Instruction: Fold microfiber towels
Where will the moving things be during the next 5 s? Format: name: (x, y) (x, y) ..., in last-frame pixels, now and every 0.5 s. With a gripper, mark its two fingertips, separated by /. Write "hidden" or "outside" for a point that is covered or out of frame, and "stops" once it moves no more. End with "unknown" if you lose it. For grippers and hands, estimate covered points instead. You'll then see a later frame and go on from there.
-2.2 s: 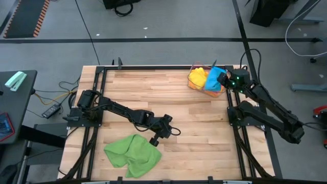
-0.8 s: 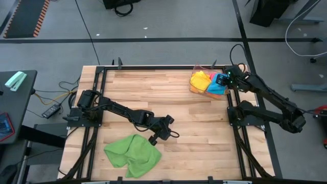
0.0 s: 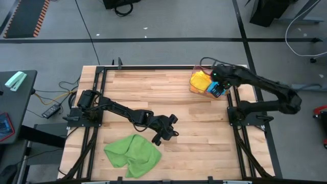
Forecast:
yellow microfiber towel: (200, 81) (200, 82) (201, 83) (201, 84) (201, 86) stops
robot's left gripper: (177, 135)/(176, 135) (175, 135)/(175, 135) (175, 135)/(175, 135) (175, 135)/(175, 135) (174, 135)/(174, 135) (174, 135)/(174, 135) (174, 135)/(174, 135) (173, 135)/(173, 135) (173, 135)/(173, 135) (163, 132)/(162, 133) (151, 135)/(151, 137)
robot's right gripper: (217, 88)/(222, 84) (217, 94)/(220, 91) (219, 85)/(222, 82) (218, 90)/(221, 88) (214, 88)/(216, 86) (216, 88)/(218, 86) (207, 86)/(209, 84) (205, 88)/(207, 85) (202, 89)/(203, 86) (200, 81)/(202, 79) (183, 95)/(184, 91)

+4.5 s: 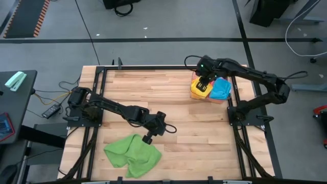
green microfiber towel: (133, 155) (133, 155) (133, 155) (134, 151) (135, 146) (136, 141) (139, 137) (142, 133) (143, 130) stops
robot's left gripper: (163, 132)/(162, 133) (151, 135)/(151, 137) (139, 135)/(139, 139) (132, 133)/(132, 137) (130, 129)/(130, 129) (139, 118)/(139, 118) (144, 110)/(144, 111) (147, 106)/(146, 111) (142, 119)/(142, 124) (139, 135)/(140, 139) (134, 148)/(136, 153)
robot's right gripper: (200, 81)/(202, 79) (183, 95)/(184, 91) (178, 113)/(177, 109) (176, 115)/(175, 112) (175, 115)/(174, 111) (173, 119)/(172, 115) (174, 133)/(173, 129) (173, 135)/(171, 132) (168, 139)/(166, 135) (166, 142)/(163, 137) (164, 140)/(164, 139)

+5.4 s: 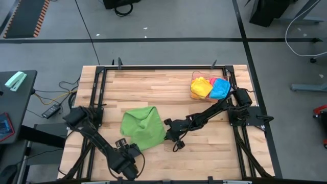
green microfiber towel: (144, 128) (144, 128) (144, 128) (144, 128) (145, 129) (147, 131) (149, 118) (151, 104) (152, 91) (161, 112) (167, 125)
robot's left gripper: (130, 150)/(132, 156) (121, 148)/(124, 155) (122, 149)/(125, 154) (123, 148)/(125, 151) (124, 148)/(124, 148) (128, 140)/(128, 140) (124, 112)/(124, 112) (124, 74)/(124, 74) (133, 100)/(134, 100) (146, 135)/(146, 135) (153, 157)/(153, 157)
robot's right gripper: (164, 140)/(164, 139) (164, 140)/(164, 139) (164, 140)/(164, 139) (164, 140)/(164, 139) (165, 138)/(165, 137) (171, 131)/(171, 131) (167, 99)/(167, 99) (168, 59)/(168, 59) (176, 92)/(176, 92) (188, 125)/(187, 124) (200, 147)/(199, 146)

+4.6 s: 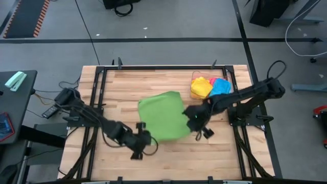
green microfiber towel: (163, 116) (168, 127) (169, 127) (170, 126) (170, 124) (170, 124) (170, 124) (170, 124) (170, 123) (175, 123) (176, 123)
robot's left gripper: (149, 141)/(149, 142) (152, 156)/(152, 157) (148, 136)/(148, 137) (148, 123)/(148, 124) (146, 118)/(146, 118) (146, 115)/(146, 116) (145, 113)/(146, 117) (150, 122)/(150, 127) (153, 122)/(152, 126) (156, 128)/(155, 132) (158, 129)/(156, 132)
robot's right gripper: (191, 131)/(191, 131) (198, 144)/(197, 144) (189, 124)/(189, 124) (188, 113)/(187, 113) (186, 108)/(186, 107) (186, 107)/(185, 106) (186, 106)/(185, 100) (186, 126)/(183, 120) (187, 131)/(186, 125) (197, 122)/(195, 116) (193, 118)/(192, 112)

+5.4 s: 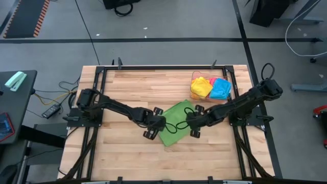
green microfiber towel: (176, 123) (176, 126) (177, 124) (177, 121) (177, 120) (177, 120) (177, 120) (177, 120) (176, 122) (175, 122) (175, 134)
robot's left gripper: (159, 124)/(158, 126) (159, 137)/(158, 138) (162, 144)/(162, 145) (165, 135)/(165, 135) (163, 133)/(161, 135) (164, 136)/(159, 140) (162, 136)/(160, 137) (162, 135)/(161, 135) (159, 138)/(159, 138) (158, 138)/(158, 138) (158, 146)/(158, 147)
robot's right gripper: (189, 125)/(190, 120) (197, 123)/(198, 118) (194, 110)/(193, 105) (194, 113)/(194, 108) (188, 126)/(188, 121) (187, 129)/(187, 123) (183, 134)/(184, 128) (181, 144)/(181, 138) (181, 149)/(180, 143) (182, 146)/(181, 141) (180, 154)/(180, 154)

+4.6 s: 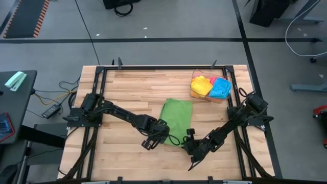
green microfiber towel: (175, 122) (174, 137) (175, 137) (176, 135) (176, 134) stops
robot's left gripper: (159, 138)/(159, 138) (157, 150)/(156, 150) (158, 148)/(158, 149) (162, 139)/(162, 139) (161, 137)/(161, 138) (163, 133)/(161, 137) (164, 131)/(161, 135) (163, 136)/(159, 140) (167, 119)/(165, 123) (168, 112)/(168, 119) (167, 117)/(167, 123)
robot's right gripper: (182, 146)/(181, 142) (180, 159)/(180, 159) (182, 159)/(182, 159) (184, 151)/(184, 151) (185, 146)/(185, 145) (185, 148)/(185, 142) (185, 142)/(185, 136) (184, 144)/(184, 137) (192, 132)/(193, 126) (192, 128)/(194, 123) (190, 128)/(192, 122)

